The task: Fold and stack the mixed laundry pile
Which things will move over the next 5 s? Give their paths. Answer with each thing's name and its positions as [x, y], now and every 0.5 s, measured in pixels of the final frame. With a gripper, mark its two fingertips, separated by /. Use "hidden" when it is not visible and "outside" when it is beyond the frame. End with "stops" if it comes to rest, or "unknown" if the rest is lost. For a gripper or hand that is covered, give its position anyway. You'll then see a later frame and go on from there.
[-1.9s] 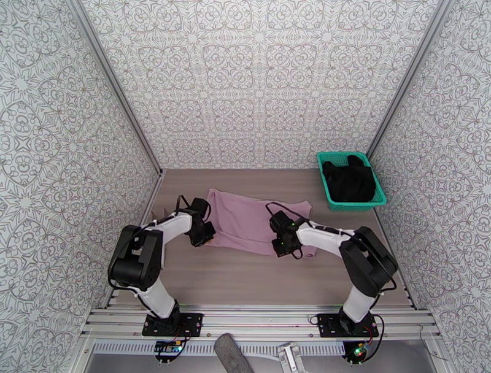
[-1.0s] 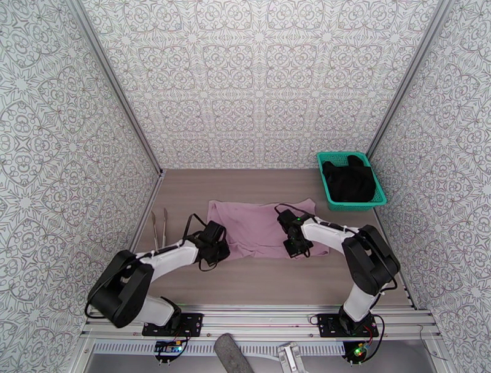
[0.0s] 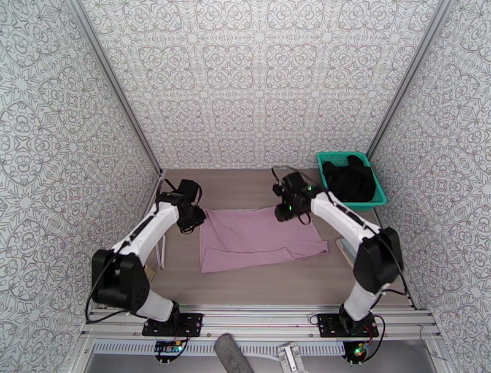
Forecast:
left gripper: [199, 225]/[206, 217] [214, 224]/[222, 217] [225, 230]/[232, 223] stops
right gripper: [281, 220]/[276, 213] [273, 209]/[268, 204] [274, 211]/[267, 207] [276, 214]/[270, 209] [282, 218]/[277, 214] [278, 208]/[273, 205] [272, 212]/[268, 209] [271, 215]/[268, 212] [270, 216]/[267, 213] [273, 220]/[270, 216] [271, 218]/[267, 213]

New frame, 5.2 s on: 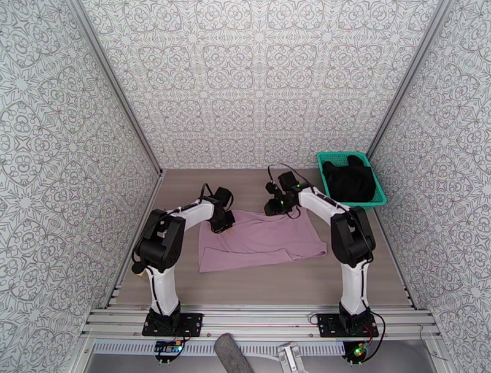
pink garment: [259, 239] [258, 238] [258, 238] [256, 237] [252, 237] [249, 236] [256, 234] [261, 233] stops
left gripper: [228, 229]/[234, 223] [228, 230]/[234, 224] [227, 230]/[233, 224] [223, 228]/[230, 222] [217, 223]/[225, 217] [211, 219]/[219, 213] [204, 215]/[213, 210] [201, 211]/[209, 206] [202, 209]/[210, 204] stops
right gripper: [269, 216]/[265, 210] [269, 215]/[265, 210] [268, 214]/[265, 210] [268, 211]/[265, 208] [269, 208]/[265, 204] [269, 204]/[265, 200] [284, 211]/[280, 206] [292, 215]/[289, 209] [291, 215]/[287, 209] stops

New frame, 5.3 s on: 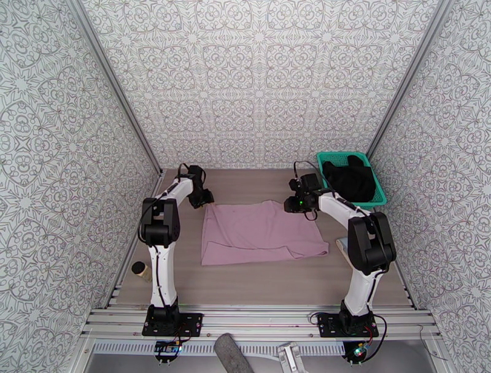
left gripper: [203, 206]/[213, 203] [204, 207]/[213, 204] [204, 208]/[213, 205] [204, 209]/[212, 206] [206, 209]/[212, 206] [207, 209]/[212, 207] [209, 209]/[212, 207] [209, 210]/[211, 208] [209, 211]/[211, 209] [209, 214]/[211, 213] [210, 224]/[213, 222]
right gripper: [289, 212]/[285, 206] [289, 212]/[284, 207] [288, 212]/[284, 207] [286, 212]/[282, 207] [280, 209]/[276, 205] [274, 206]/[271, 203] [269, 204]/[267, 201] [271, 205]/[268, 202] [272, 206]/[270, 204] [274, 210]/[271, 208] [275, 218]/[273, 215]

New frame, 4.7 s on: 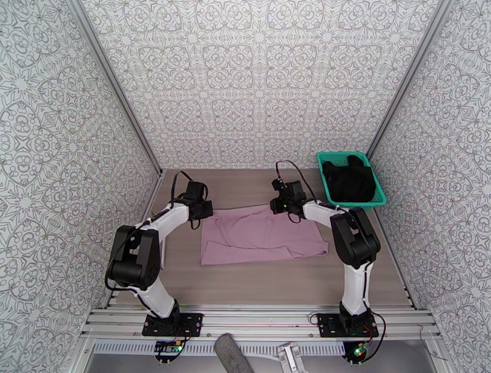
left gripper: [209, 216]/[212, 215] [211, 228]/[213, 227] [209, 233]/[211, 231] [209, 234]/[214, 230] [213, 229]/[220, 225] [213, 232]/[219, 229] [213, 236]/[217, 233] [210, 235]/[214, 232] [203, 228]/[209, 223] stops
right gripper: [274, 213]/[272, 210] [276, 221]/[274, 218] [280, 229]/[277, 226] [278, 218]/[275, 211] [282, 235]/[279, 229] [287, 234]/[284, 229] [291, 233]/[289, 229] [293, 226]/[290, 223] [290, 210]/[288, 207] [293, 215]/[289, 210] [297, 220]/[293, 213]

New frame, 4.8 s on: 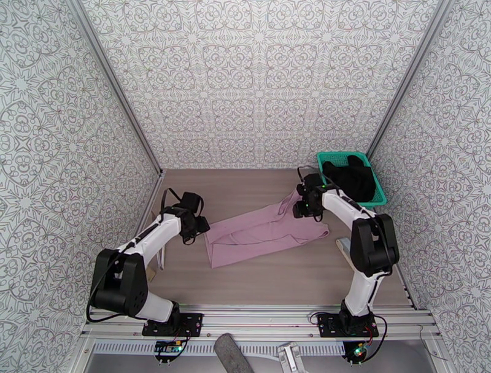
left gripper: [203, 233]/[209, 228] [202, 229]/[209, 223] [206, 230]/[215, 224] [208, 230]/[215, 224] [210, 230]/[215, 225] [210, 230]/[215, 226] [211, 230]/[214, 226] [211, 230]/[214, 227] [235, 213]/[238, 211] [251, 208]/[253, 206] [261, 210]/[264, 204]
right gripper: [297, 218]/[293, 211] [298, 223]/[294, 216] [297, 228]/[293, 220] [252, 251]/[246, 243] [206, 274]/[199, 266] [207, 274]/[201, 267] [208, 274]/[203, 268] [209, 274]/[205, 269] [241, 258]/[239, 254] [258, 253]/[256, 249] [265, 252]/[260, 246]

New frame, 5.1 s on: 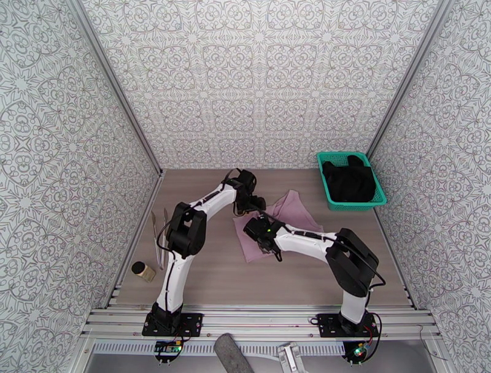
pink garment: [277, 229] [277, 229] [277, 229] [278, 229] [274, 224] [273, 223] [273, 223] [270, 224] [257, 225] stops
left gripper: [263, 210]/[265, 204] [251, 201]/[253, 193] [243, 224]/[246, 219] [250, 221]/[252, 218] [249, 203]/[252, 200] [236, 207]/[239, 200] [234, 225]/[239, 219] [237, 208]/[241, 206] [236, 197]/[239, 195] [227, 194]/[231, 187] [222, 184]/[224, 172]
right gripper: [265, 252]/[261, 246] [267, 244]/[262, 235] [261, 249]/[259, 243] [258, 254]/[255, 250] [242, 245]/[239, 239] [266, 203]/[261, 197] [272, 203]/[267, 198] [273, 212]/[270, 208] [263, 217]/[262, 214] [268, 215]/[266, 206] [278, 217]/[275, 206]

